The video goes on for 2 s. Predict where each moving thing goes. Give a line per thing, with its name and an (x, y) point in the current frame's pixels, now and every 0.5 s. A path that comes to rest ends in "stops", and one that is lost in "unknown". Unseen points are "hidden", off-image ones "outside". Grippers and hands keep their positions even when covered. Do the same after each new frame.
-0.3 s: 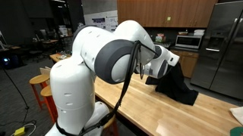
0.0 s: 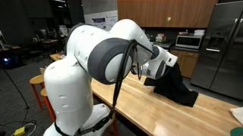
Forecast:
black cloth: (173, 87) (170, 91) (169, 92) stops

